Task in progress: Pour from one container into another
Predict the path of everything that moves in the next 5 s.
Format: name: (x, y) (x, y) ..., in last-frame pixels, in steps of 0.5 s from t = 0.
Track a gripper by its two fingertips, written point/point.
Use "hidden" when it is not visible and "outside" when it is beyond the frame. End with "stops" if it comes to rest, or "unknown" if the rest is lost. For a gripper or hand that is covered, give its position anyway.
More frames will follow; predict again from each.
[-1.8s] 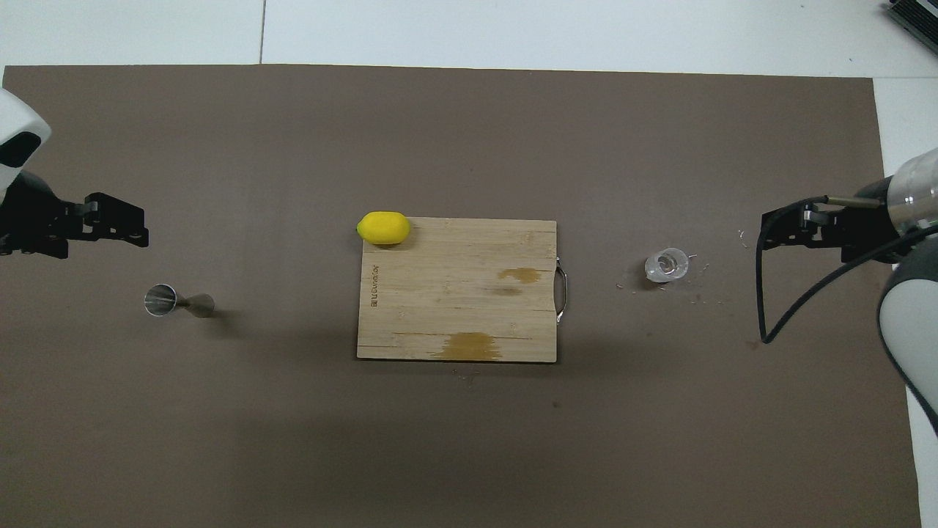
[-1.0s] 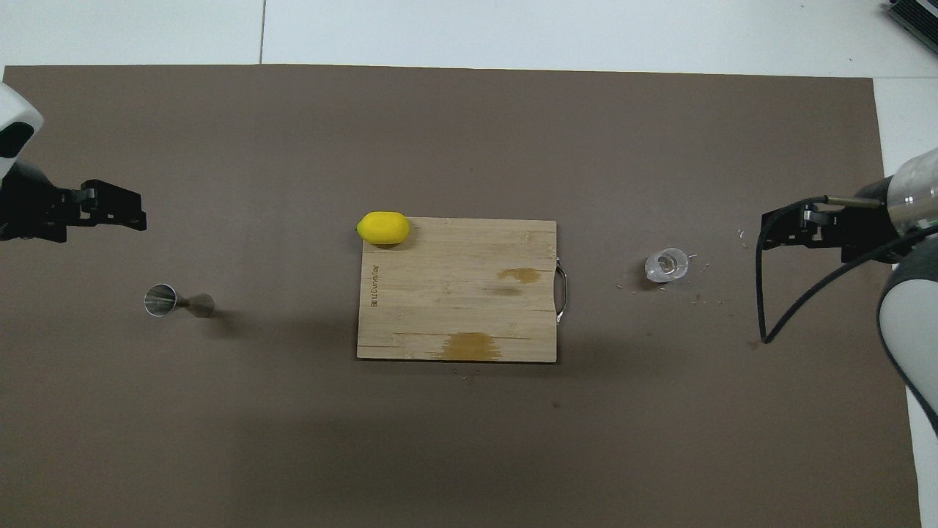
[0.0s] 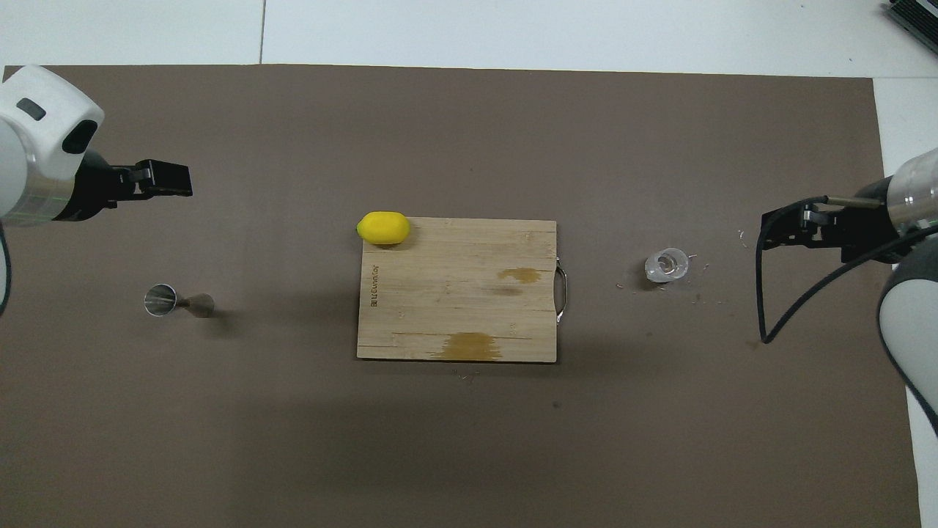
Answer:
robot's left gripper: (183, 186)/(113, 198) (223, 223)/(152, 229) (200, 231)/(130, 240) (114, 244)/(61, 250) (89, 275)/(62, 257) (70, 313)/(67, 271) (100, 333)/(103, 280) (139, 326)/(136, 272) (153, 328)/(154, 272) (166, 332)/(168, 275) (163, 333)/(164, 277)

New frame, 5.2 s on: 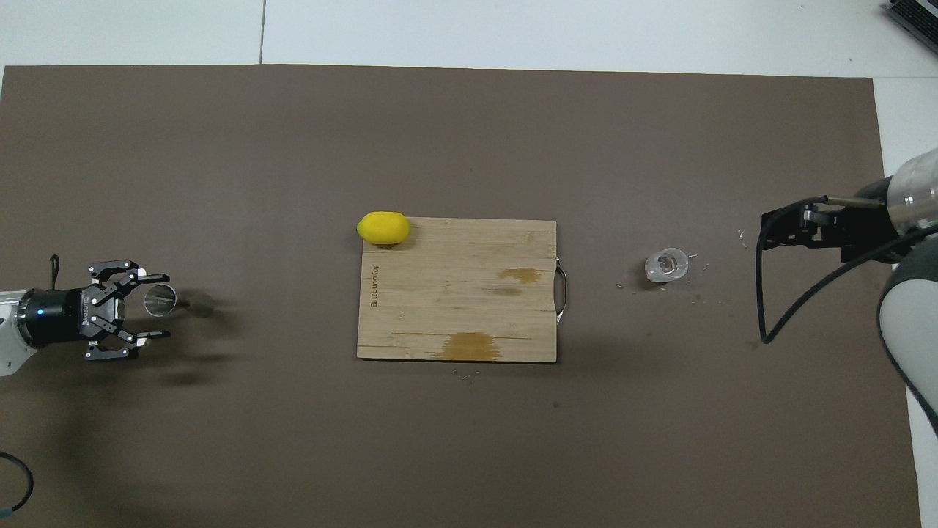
metal jigger: (177, 302) (179, 305) (179, 300) (214, 280) (283, 263) (369, 249) (424, 247) (525, 282) stops
robot's left gripper: (163, 332)/(164, 279) (170, 320)/(170, 289) (169, 316)/(170, 285) (218, 293)/(221, 263) (296, 271)/(301, 241) (374, 257)/(377, 227) (482, 266)/(476, 237) (539, 295)/(529, 266) (538, 297)/(527, 268) (528, 304)/(509, 259) (492, 304)/(469, 254)
robot's right gripper: (843, 252)/(766, 241) (843, 252)/(766, 241) (843, 252)/(766, 241) (843, 252)/(766, 241) (843, 252)/(766, 241) (843, 252)/(766, 241) (843, 252)/(766, 241) (843, 252)/(766, 241) (843, 252)/(766, 241) (851, 264)/(774, 251) (829, 266)/(764, 235)

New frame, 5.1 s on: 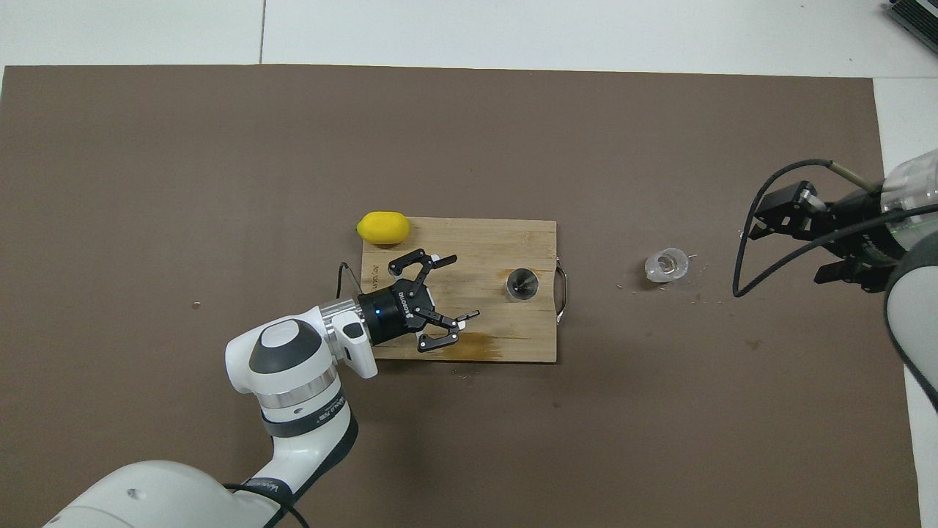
small clear glass: (667, 265) (667, 265) (667, 265) (667, 265) (667, 265) (667, 265) (667, 265) (666, 267) (655, 261) (614, 241) (587, 235)
robot's left gripper: (477, 307)/(456, 257) (389, 318)/(377, 265) (262, 325)/(264, 271) (148, 315)/(165, 261) (48, 288)/(76, 231) (16, 275)/(47, 213) (81, 263)/(83, 199) (94, 289)/(40, 244) (85, 285)/(12, 257) (35, 261)/outside (41, 257)/outside
robot's right gripper: (819, 272)/(758, 233) (765, 286)/(728, 225) (730, 270)/(708, 213) (719, 273)/(707, 221) (690, 282)/(682, 233) (681, 289)/(673, 241) (670, 295)/(660, 246) (662, 283)/(658, 256) (659, 269)/(656, 241) (613, 257)/(610, 229) (584, 251)/(578, 222)

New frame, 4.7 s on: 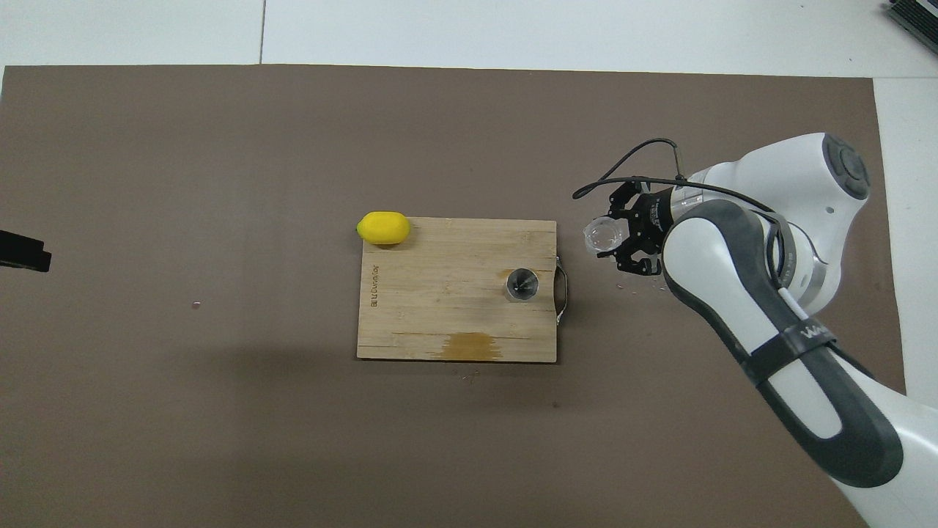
small clear glass: (604, 235) (575, 235) (560, 245) (553, 254) hidden hidden hidden hidden hidden hidden hidden
robot's left gripper: (39, 261)/outside (39, 248)/outside (45, 229)/outside (46, 229)/outside (46, 241)/outside stops
robot's right gripper: (601, 252)/(597, 223) (569, 254)/(563, 224) (567, 261)/(556, 231) (567, 265)/(554, 237) (567, 269)/(550, 242) (570, 269)/(552, 243) (567, 271)/(548, 246) (569, 270)/(549, 245) (569, 272)/(550, 247) (569, 278)/(552, 251) (593, 271)/(579, 243)

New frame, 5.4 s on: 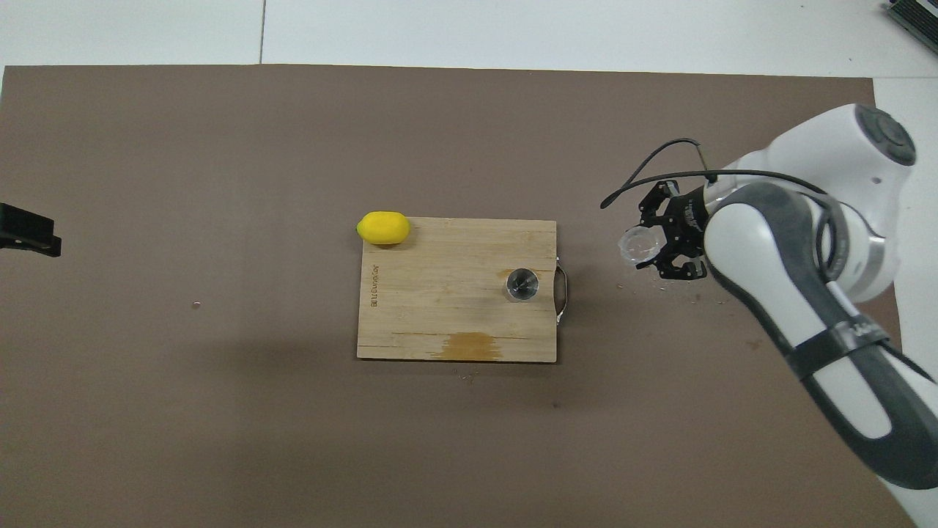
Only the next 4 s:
small clear glass: (639, 245) (684, 264) (695, 287) (695, 297) stops
robot's left gripper: (49, 247)/outside (49, 247)/outside (49, 247)/outside (49, 246)/outside (49, 246)/outside (53, 245)/outside (101, 240)/(22, 249) (112, 240)/(32, 248) (109, 241)/(29, 249)
robot's right gripper: (640, 263)/(631, 234) (693, 288)/(685, 260) (694, 305)/(686, 278) (694, 312)/(686, 280) (728, 318)/(710, 267) (742, 325)/(697, 289) (772, 283)/(709, 267) (816, 253)/(746, 243) (847, 245)/(770, 239)

